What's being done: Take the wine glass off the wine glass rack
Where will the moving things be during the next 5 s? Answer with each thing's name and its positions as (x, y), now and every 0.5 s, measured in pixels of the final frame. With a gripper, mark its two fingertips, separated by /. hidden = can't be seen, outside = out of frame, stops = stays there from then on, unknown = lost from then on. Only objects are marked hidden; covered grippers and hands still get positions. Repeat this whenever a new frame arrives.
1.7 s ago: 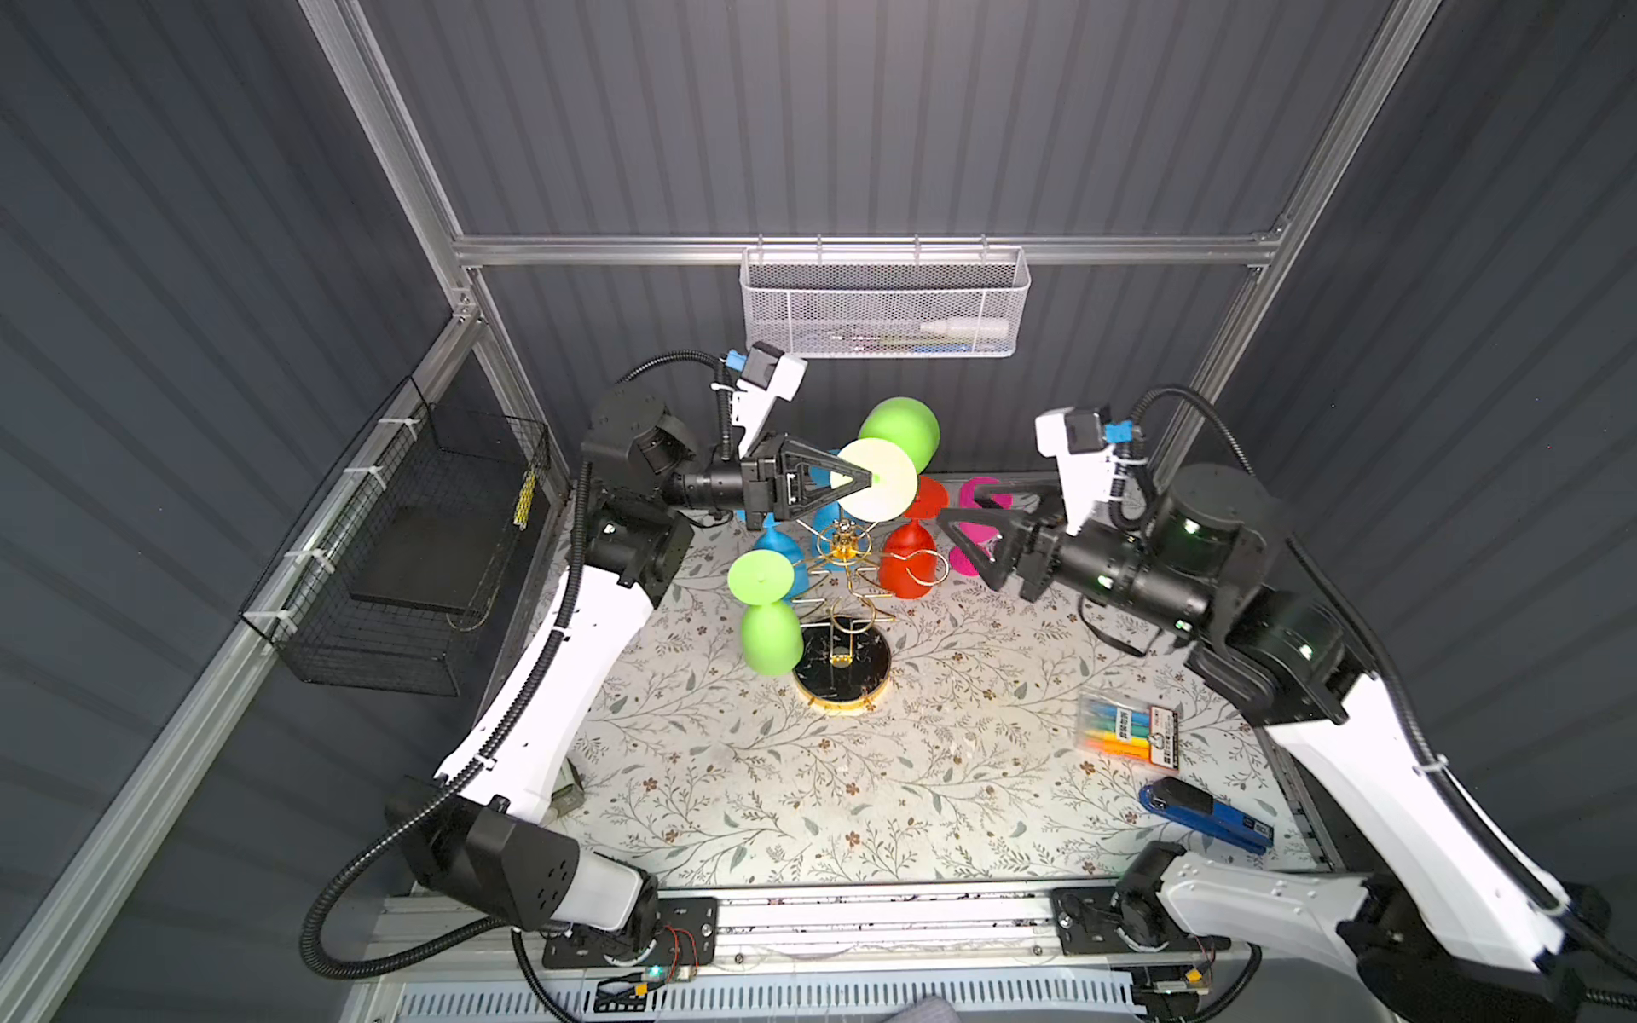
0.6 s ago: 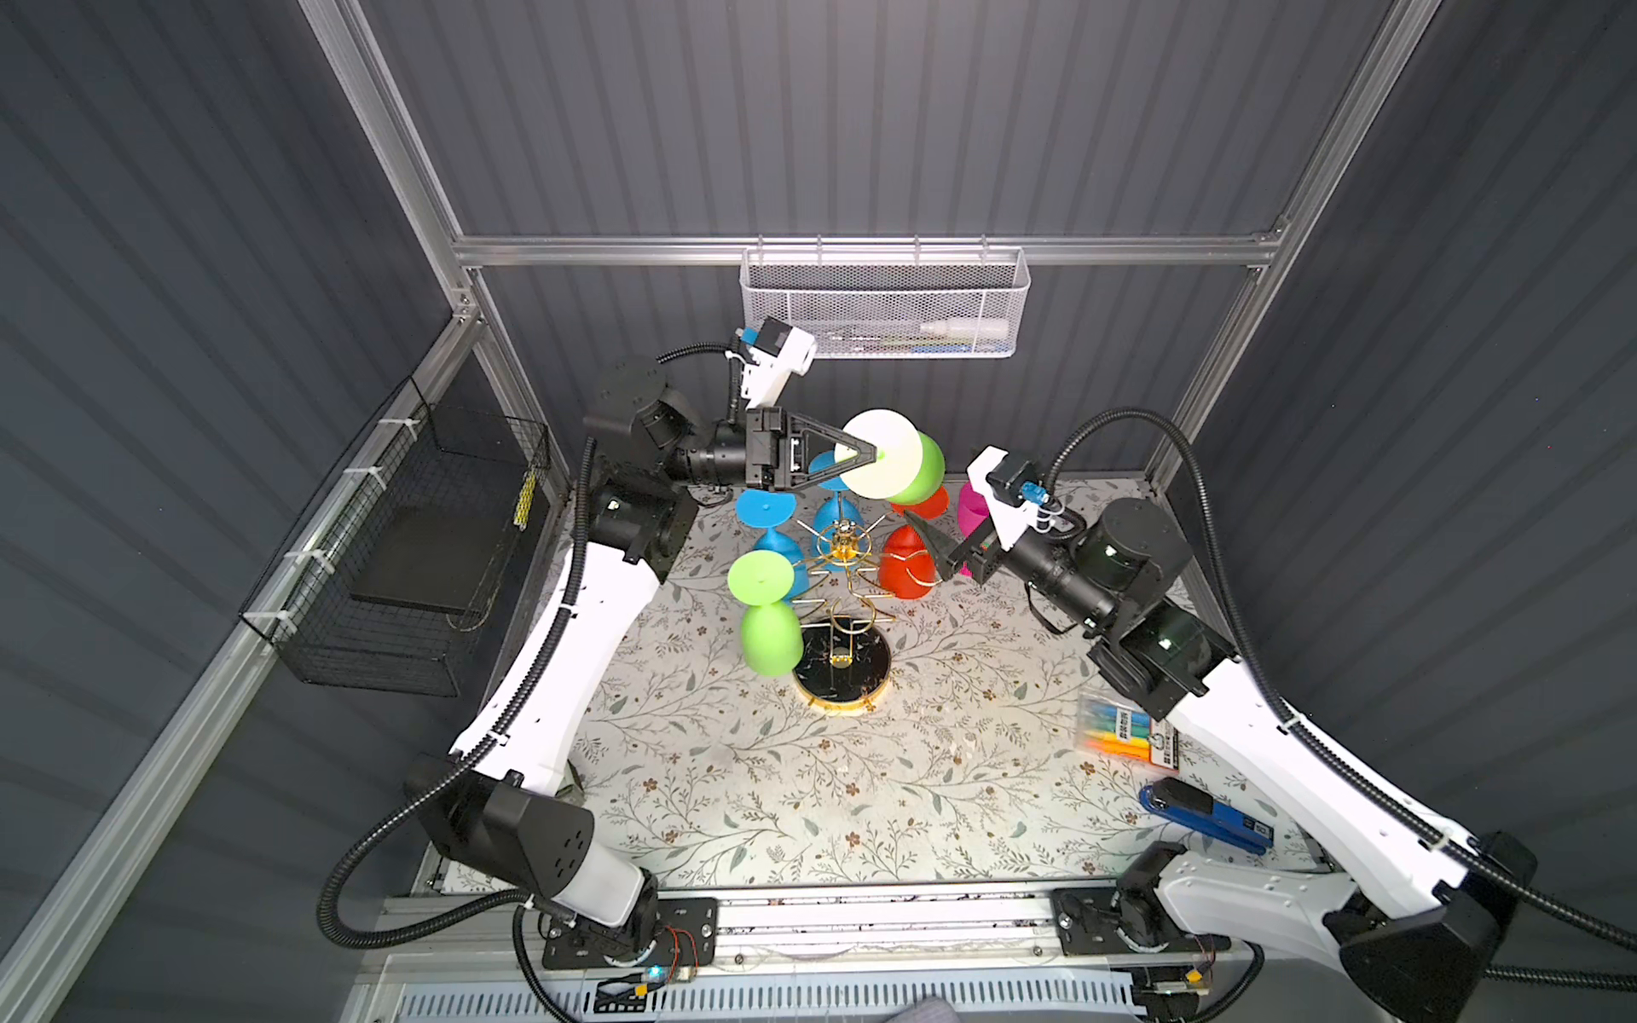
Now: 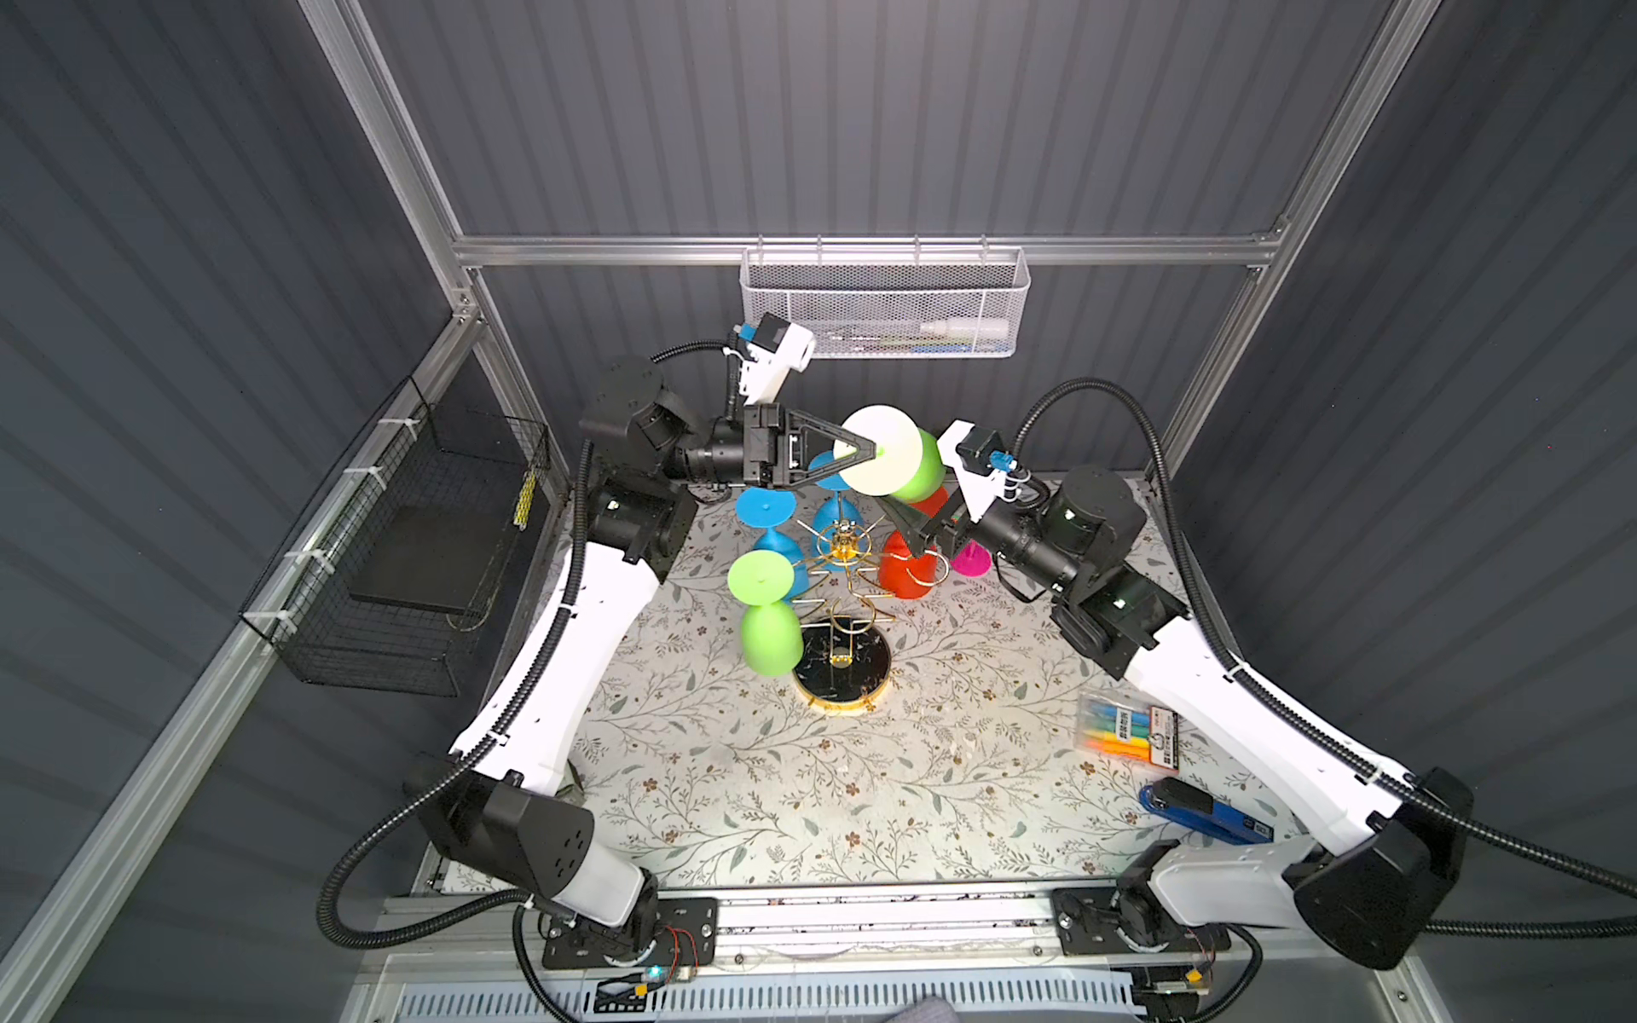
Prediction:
green plastic wine glass: (895, 458) (895, 458) (894, 458) (909, 466) (948, 486) (978, 517) (955, 541) (923, 546) (911, 552) stops
robot's left gripper: (873, 452)/(873, 451) (873, 451)/(873, 450) (873, 451)/(873, 451) (872, 448)/(869, 445) (850, 425)/(855, 447) (802, 419)/(842, 460) (844, 425)/(872, 485) (855, 438)/(876, 492) (860, 446)/(875, 483) (867, 464)/(872, 478) (865, 462)/(866, 466)
robot's right gripper: (878, 492)/(932, 430) (873, 490)/(922, 431) (866, 485)/(917, 424) (866, 489)/(909, 437) (911, 514)/(953, 470) (947, 543)/(987, 511) (922, 567)/(962, 542) (893, 569)/(931, 544) (881, 574)/(918, 549) (875, 573)/(912, 549) (879, 565)/(923, 536)

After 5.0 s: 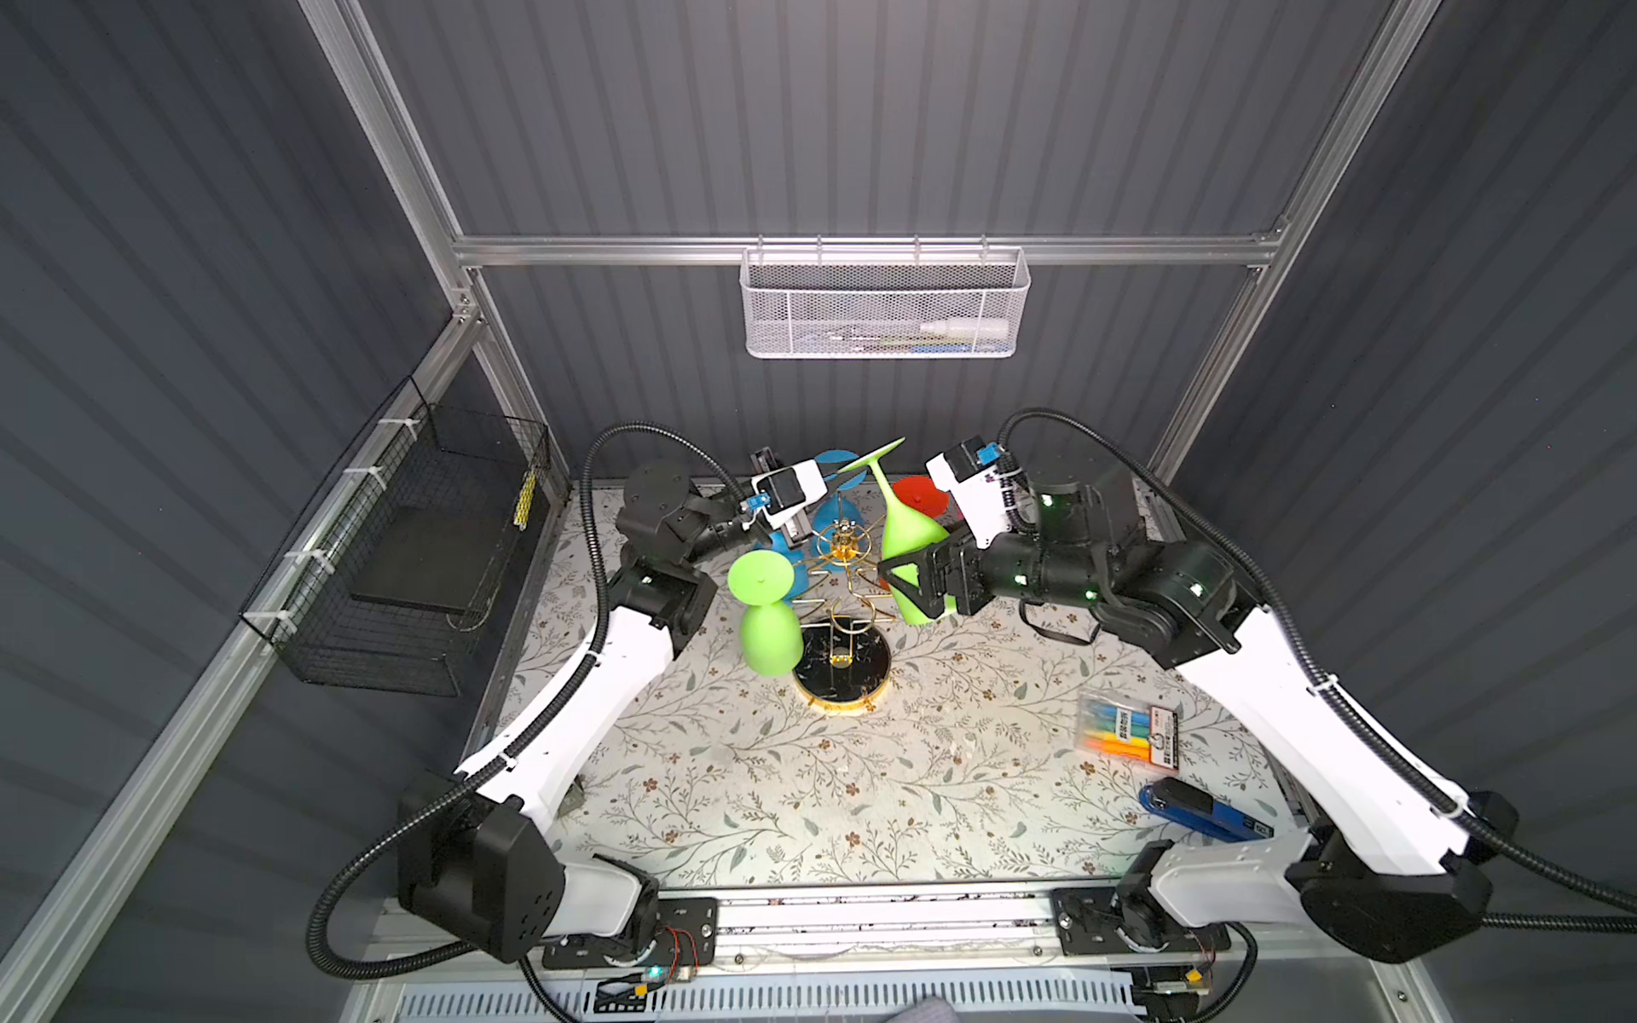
green plastic wine glass: (908, 542) (909, 518) (910, 493) (909, 486) (908, 487) (920, 481) (961, 505) (1015, 549) (1069, 593) (1055, 574) (1042, 554)
robot's left gripper: (865, 462)/(866, 466) (839, 439)/(840, 441) (834, 447)/(836, 448) (835, 455)/(836, 457) (834, 456)/(835, 457) (816, 444)/(844, 466) (739, 428)/(812, 467) (624, 462)/(706, 471) (606, 507)/(685, 502) (596, 513)/(676, 505) (596, 515)/(675, 507)
robot's right gripper: (879, 565)/(923, 536) (958, 555)/(997, 525) (977, 533)/(1005, 522) (962, 499)/(982, 493) (956, 498)/(962, 496) (960, 496)/(961, 496) (1071, 500)/(1072, 500) (1161, 593)/(1162, 593) (1105, 590)/(1105, 590) (1079, 547)/(1080, 547) (1066, 537)/(1068, 537)

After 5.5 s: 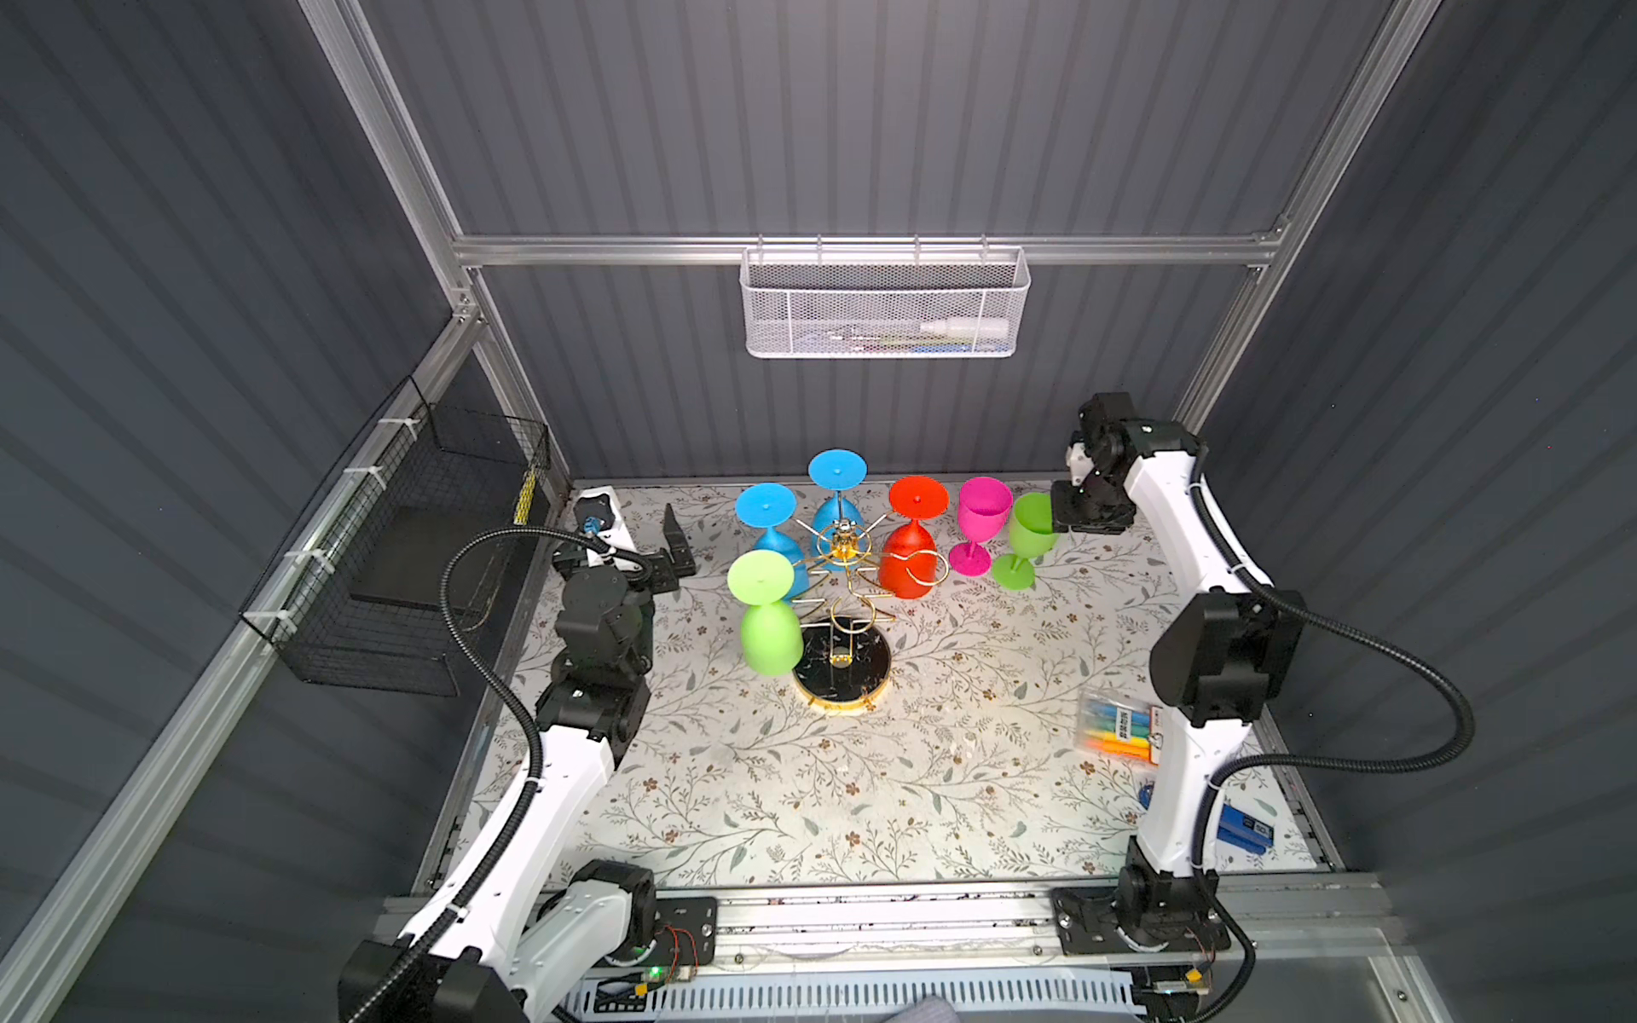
robot's left gripper: (590, 522)/(667, 509) (584, 525)/(647, 499) (662, 527)/(692, 507) (711, 566)/(729, 554) (727, 576)/(740, 567) (735, 574)/(742, 570) (737, 567)/(738, 567) (738, 562)/(738, 561) (738, 548)/(738, 548) (762, 554)/(762, 553) (763, 548)/(763, 547)
robot's right gripper: (1055, 524)/(1086, 525) (1064, 490)/(1107, 499) (1054, 531)/(1096, 543) stops

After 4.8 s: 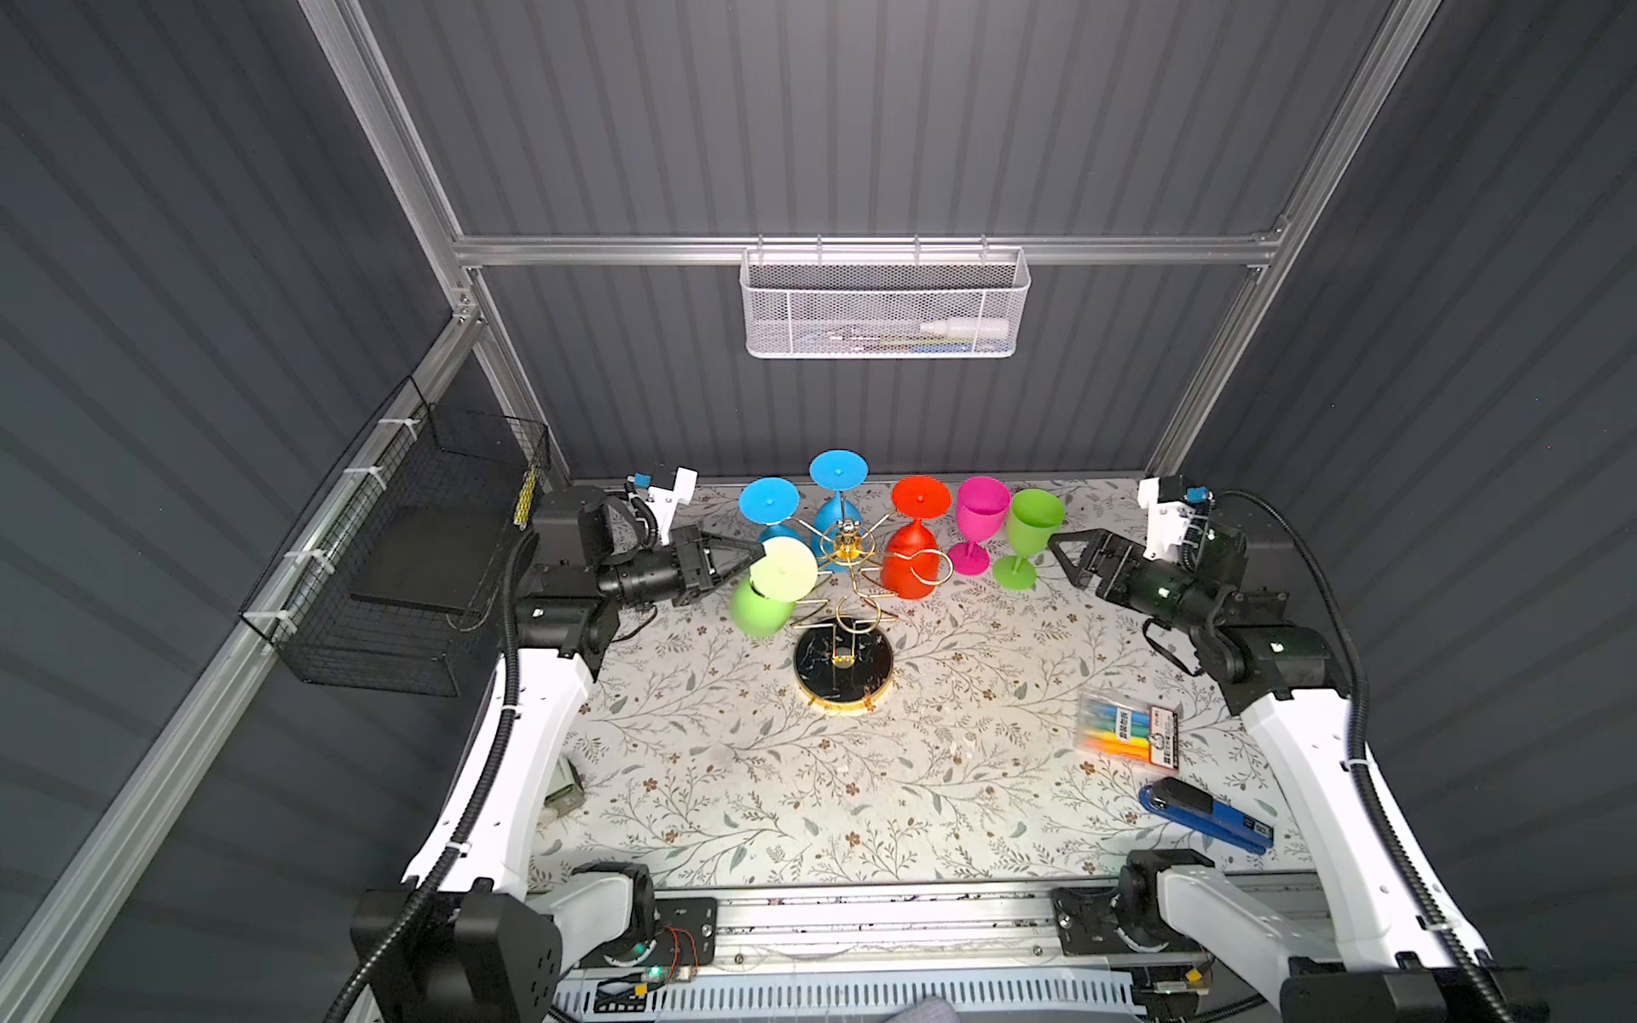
green plastic wine glass: (773, 588) (774, 582) (775, 575) (774, 571) (773, 569) (770, 565) (763, 558) (756, 551) (715, 529) (690, 482) (719, 418)
robot's left gripper: (764, 552)/(764, 552) (765, 537)/(766, 537) (765, 538)/(766, 537) (767, 540)/(767, 540) (768, 533)/(769, 533) (769, 531)/(770, 530) (768, 516)/(769, 516) (758, 513)/(758, 513) (711, 511)/(712, 510) (674, 447)/(675, 447) (693, 387)/(694, 387)
robot's right gripper: (1052, 539)/(1090, 551) (1053, 540)/(1092, 552) (1053, 540)/(1091, 552) (1052, 542)/(1090, 555) (1051, 542)/(1089, 555) (1051, 542)/(1089, 555) (1051, 542)/(1089, 555) (1051, 542)/(1089, 555) (1054, 543)/(1092, 555) (1056, 540)/(1096, 551) (1059, 513)/(1101, 515)

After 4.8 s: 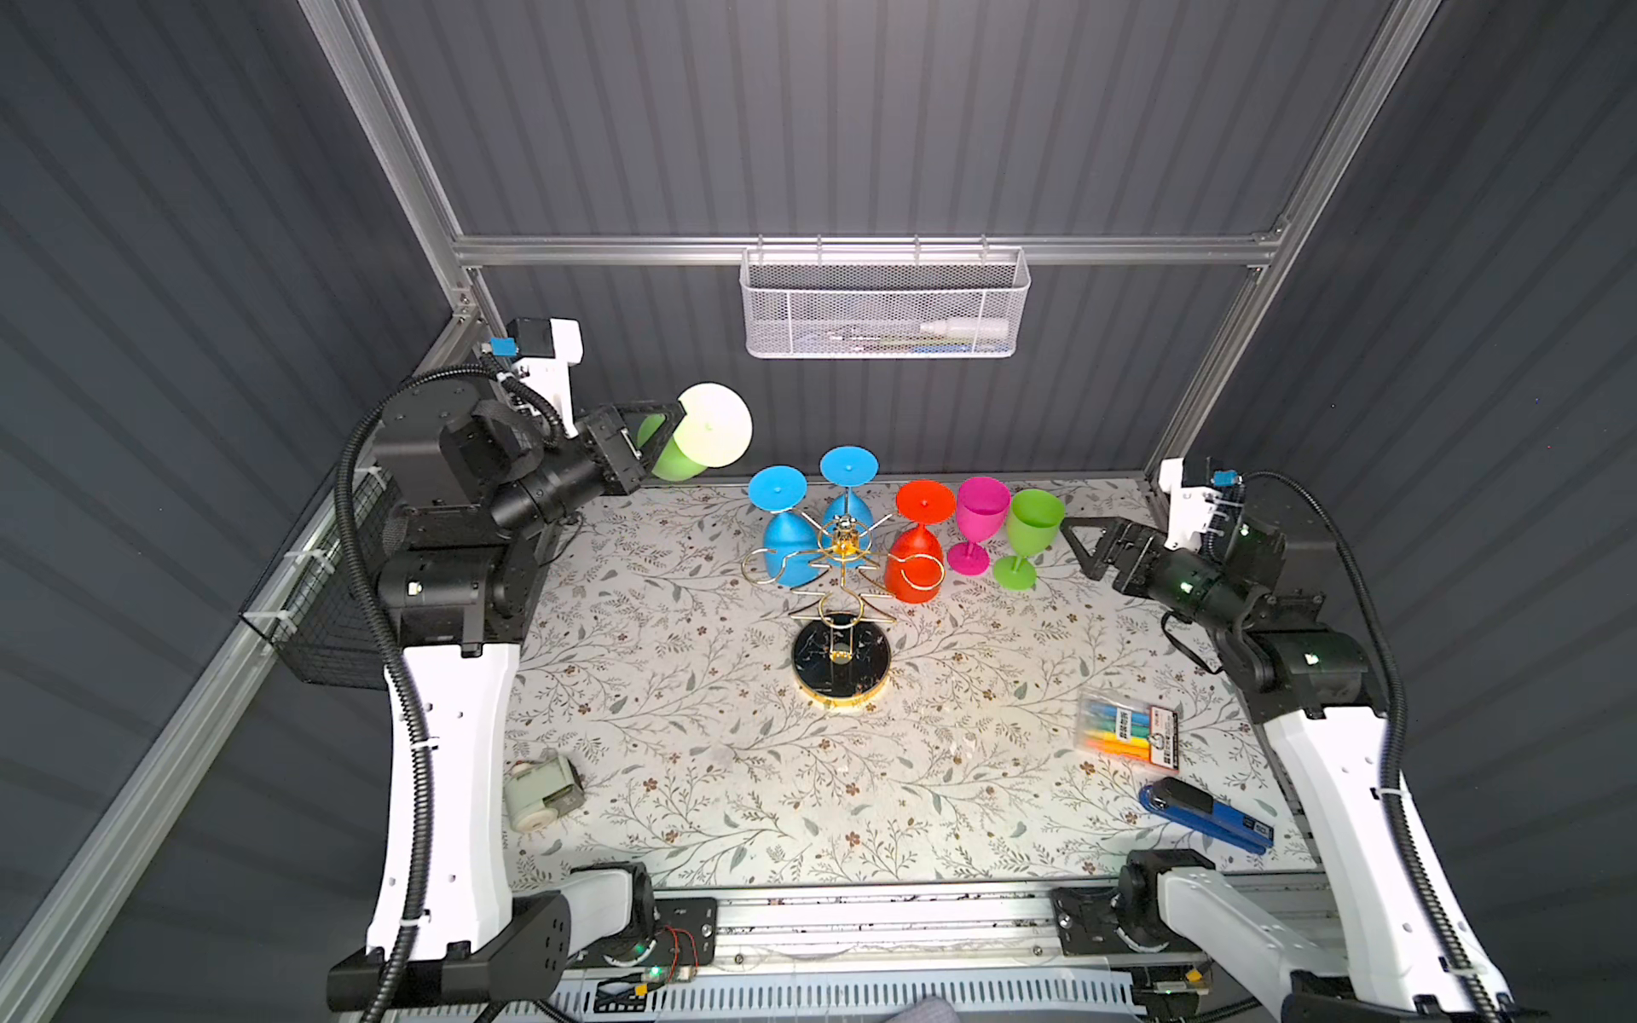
green plastic wine glass: (696, 435) (754, 394) (802, 418) (849, 443) (879, 457) (882, 455) (882, 453) (915, 476) (946, 510) (943, 524) (927, 528)
robot's left gripper: (681, 409)/(682, 409) (722, 371)/(722, 370) (807, 402)/(807, 402) (838, 415)/(838, 415) (843, 420)/(843, 420) (845, 415)/(844, 415) (845, 412)/(845, 411) (843, 419)/(844, 411) (803, 400)/(830, 428) (832, 419)/(850, 463) (860, 435)/(873, 484)
robot's right gripper: (1063, 524)/(1104, 531) (1004, 523)/(1045, 496) (931, 541)/(975, 477) (887, 510)/(935, 445) (872, 494)/(922, 433) (864, 490)/(909, 433) (863, 489)/(903, 438) (897, 504)/(937, 458) (925, 541)/(965, 509) (912, 552)/(952, 526) (901, 550)/(938, 525)

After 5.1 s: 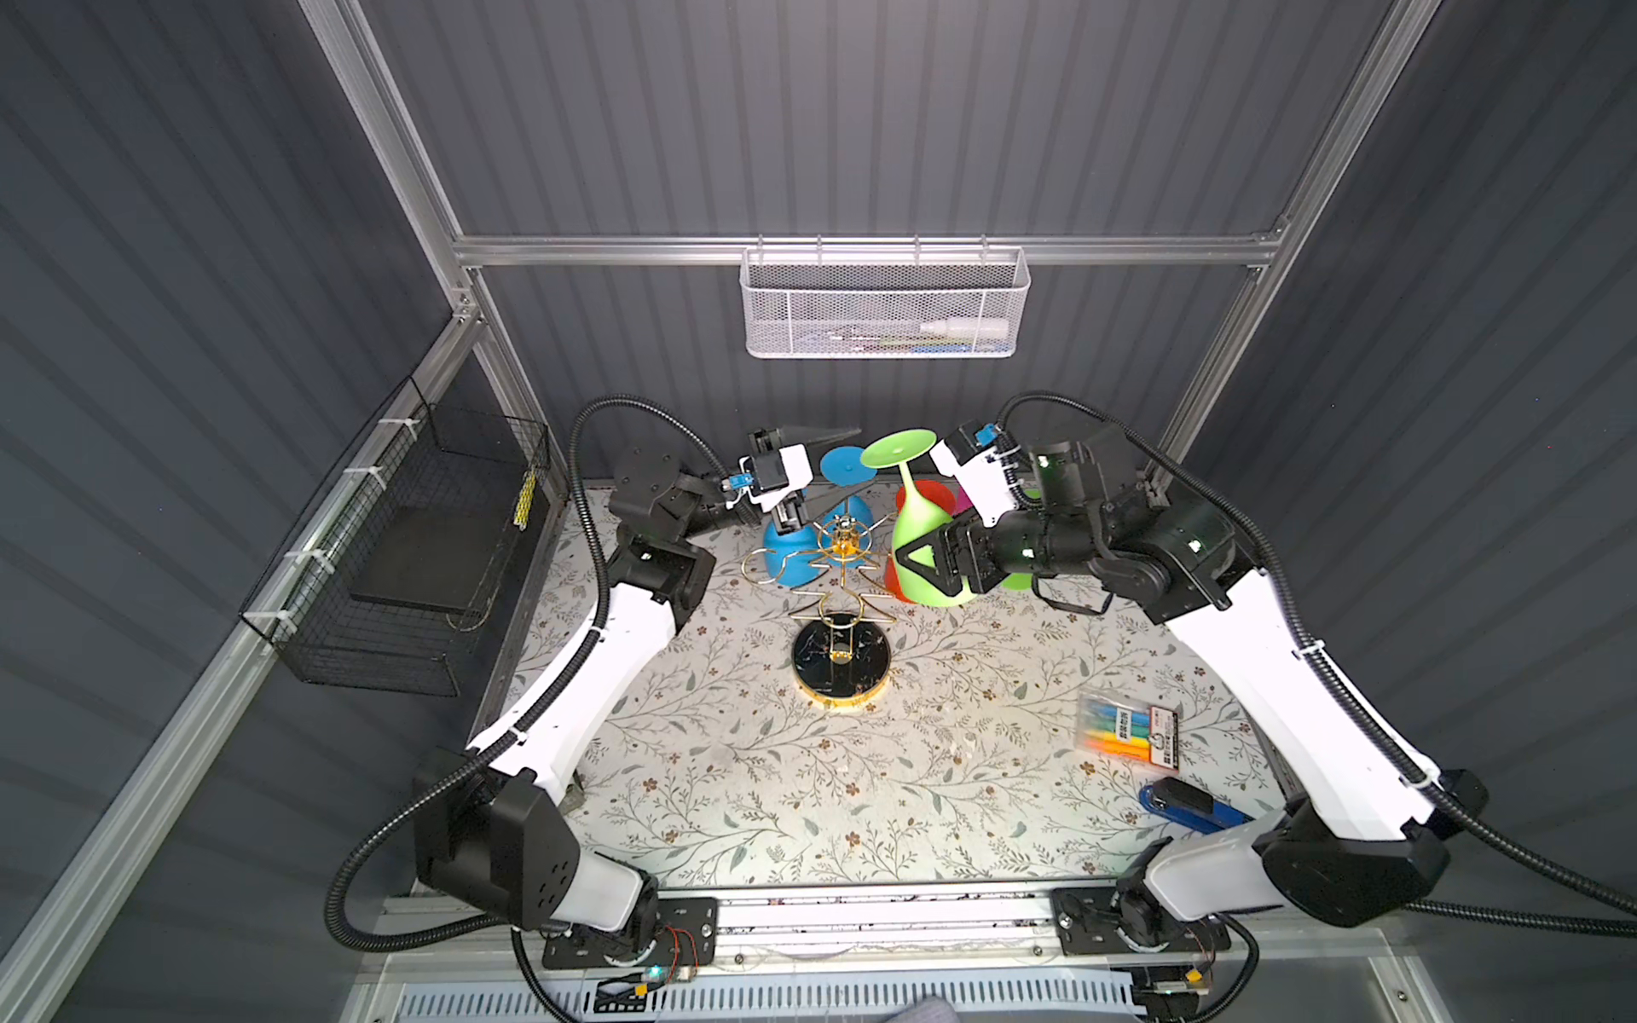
green plastic wine glass: (923, 529) (918, 535) (916, 535) (923, 505) (918, 488) (913, 473) (913, 475) (913, 473) (990, 461) (1069, 536) (1089, 606)
robot's left gripper: (862, 432)/(876, 480) (878, 444)/(887, 475) (879, 455)/(880, 458) (865, 443)/(866, 444) (847, 447)/(848, 448) (846, 445)/(847, 446) (845, 448)/(846, 449) (842, 446)/(843, 448) (801, 434)/(848, 466) (655, 427)/(725, 439) (613, 470)/(680, 464)
robot's right gripper: (897, 552)/(934, 528) (888, 559)/(924, 534) (887, 558)/(923, 535) (900, 553)/(942, 523) (982, 546)/(1021, 518) (986, 521)/(1017, 508) (972, 490)/(985, 485) (972, 485)/(972, 485) (1028, 471)/(1029, 471) (1149, 556)/(1150, 556) (1119, 611)/(1120, 611)

